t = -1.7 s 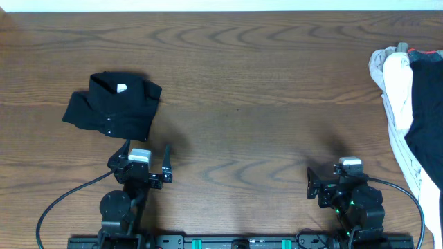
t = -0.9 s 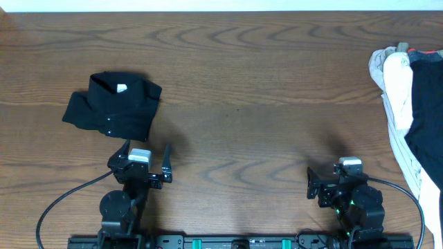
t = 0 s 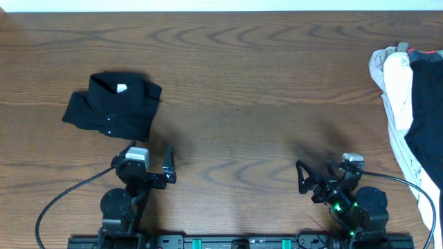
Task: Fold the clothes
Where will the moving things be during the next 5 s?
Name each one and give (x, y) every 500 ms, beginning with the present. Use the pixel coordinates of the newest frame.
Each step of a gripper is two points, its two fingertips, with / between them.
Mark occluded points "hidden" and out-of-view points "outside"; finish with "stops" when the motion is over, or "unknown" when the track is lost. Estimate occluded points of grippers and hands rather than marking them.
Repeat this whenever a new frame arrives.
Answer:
black leggings with red-trimmed waistband: (427, 121) (427, 121) (427, 121) (427, 121) (427, 121) (427, 121) (427, 121) (427, 121) (422, 119) (364, 142) (330, 152)
robot's left gripper: (137, 142)/(172, 146) (138, 141)/(173, 144) (139, 106)/(175, 103) (146, 115)/(181, 112) (145, 115)/(180, 113) (145, 114)/(180, 111) (146, 114)/(180, 111) (146, 113)/(180, 110) (138, 105)/(174, 102) (110, 105)/(153, 101) (109, 117)/(151, 113)
robot's right gripper: (298, 162)/(324, 162) (300, 154)/(329, 154) (303, 115)/(337, 121) (394, 68)/(418, 86) (406, 81)/(422, 97) (416, 88)/(431, 101) (407, 84)/(423, 99) (421, 101)/(421, 101) (413, 63)/(413, 63) (290, 71)/(290, 71) (255, 89)/(258, 89)

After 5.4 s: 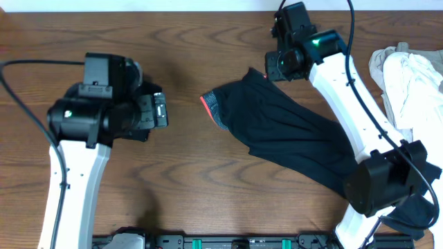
black leggings with red-trimmed waistband: (324, 151) (324, 151) (324, 151) (326, 151) (306, 147) (278, 139) (265, 135) (259, 134) (253, 134) (250, 134) (249, 133)
robot's left gripper: (126, 112)/(164, 109) (173, 106)/(202, 106) (191, 100)/(215, 99) (211, 98)/(218, 99) (192, 97)/(192, 97) (164, 66)/(165, 67) (161, 67)/(162, 68) (157, 65)/(158, 65) (132, 61)/(133, 61) (122, 60)/(123, 60) (122, 60)/(123, 60)
robot's right gripper: (269, 72)/(283, 71) (267, 83)/(283, 82) (275, 85)/(291, 86) (276, 86)/(290, 87) (277, 89)/(290, 90) (274, 90)/(287, 90) (300, 96)/(320, 100) (333, 123)/(353, 131) (330, 141)/(353, 148) (328, 148)/(349, 156) (343, 150)/(343, 150)

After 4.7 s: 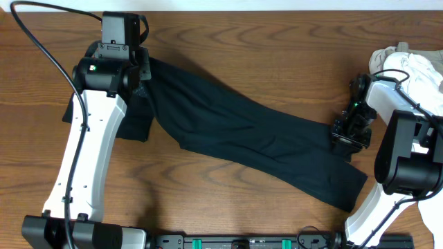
black leggings with red-trimmed waistband: (249, 133) (249, 133) (249, 133) (248, 131) (250, 125) (253, 116) (257, 107) (261, 102) (264, 98) (267, 103) (267, 104)
robot's left gripper: (122, 60)/(123, 60) (122, 60)/(123, 60) (122, 60)/(123, 60) (122, 60)/(123, 60) (129, 56)/(130, 56) (141, 57)/(142, 57) (145, 38)/(146, 38) (163, 19)/(164, 19) (170, 12)/(171, 12) (160, 43)/(182, 37) (156, 75)/(178, 73)
robot's right gripper: (333, 151)/(343, 155) (346, 150)/(352, 153) (339, 155)/(352, 162) (345, 150)/(345, 150) (353, 111)/(353, 111) (362, 87)/(362, 87) (392, 93)/(392, 93) (397, 87)/(397, 87) (403, 86)/(403, 86) (403, 89)/(404, 91) (396, 94)/(405, 108)

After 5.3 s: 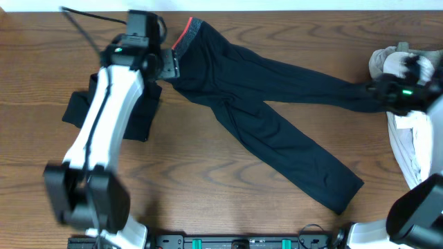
black leggings with red-trimmed waistband: (267, 104) (267, 104) (267, 104) (267, 104) (277, 109) (280, 111) (282, 111) (282, 111) (272, 112) (255, 112) (248, 113)
robot's left gripper: (147, 66)/(172, 63) (120, 62)/(153, 58) (118, 64)/(152, 60) (117, 65)/(151, 61) (117, 65)/(151, 62) (132, 81)/(162, 78) (168, 94)/(192, 94) (177, 93)/(195, 92) (181, 93)/(183, 93) (153, 67)/(155, 67) (151, 69)/(153, 69)
robot's right gripper: (353, 88)/(368, 97) (249, 119)/(268, 112) (224, 129)/(240, 120) (231, 133)/(231, 133) (245, 108)/(245, 108) (248, 113)/(248, 113) (249, 113)/(249, 113) (248, 117)/(255, 114) (294, 133)/(310, 133) (300, 168)/(318, 170) (299, 197)/(317, 201)

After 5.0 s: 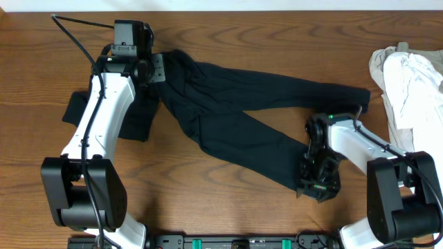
black leggings with red-trimmed waistband: (248, 113) (248, 113) (249, 112) (251, 111) (247, 112) (244, 113) (242, 113) (244, 115) (257, 117) (266, 118) (267, 119)
robot's left gripper: (151, 69)/(153, 69) (151, 69)/(153, 69) (151, 69)/(153, 69) (151, 69)/(153, 69) (149, 66)/(151, 66) (147, 65)/(150, 65) (146, 65)/(150, 65) (146, 65)/(151, 65) (148, 74)/(158, 73) (170, 92)/(182, 92) (178, 97)/(193, 98)
robot's right gripper: (299, 198)/(317, 203) (297, 195)/(314, 202) (303, 184)/(318, 195) (320, 184)/(320, 184) (358, 159)/(358, 159) (323, 166)/(341, 177) (315, 155)/(329, 168) (320, 167)/(320, 167) (382, 148)/(382, 148) (402, 152)/(402, 152) (397, 149)/(397, 149)

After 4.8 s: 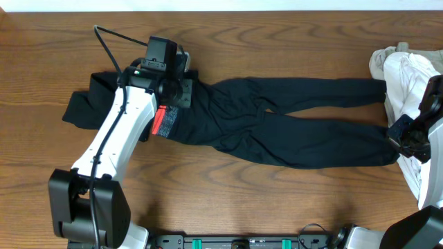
black leggings with red-trimmed waistband: (267, 119) (267, 119) (267, 119) (267, 119) (273, 129) (282, 132) (284, 130) (284, 130) (284, 130) (280, 129) (273, 127)
robot's left gripper: (177, 93)/(192, 94) (173, 118)/(189, 119) (167, 132)/(185, 133) (172, 135)/(179, 136) (181, 163)/(181, 163) (191, 117)/(192, 117) (172, 112)/(192, 113) (177, 133)/(198, 135) (192, 131)/(209, 133) (194, 140)/(195, 140) (154, 139)/(155, 139)
robot's right gripper: (399, 150)/(399, 150) (397, 148)/(397, 148) (397, 148)/(397, 148) (397, 147)/(397, 147) (397, 147)/(397, 147) (396, 145)/(396, 145) (395, 144)/(395, 144) (394, 144)/(394, 144) (394, 144)/(394, 144) (394, 144)/(394, 144) (397, 140)/(397, 140)

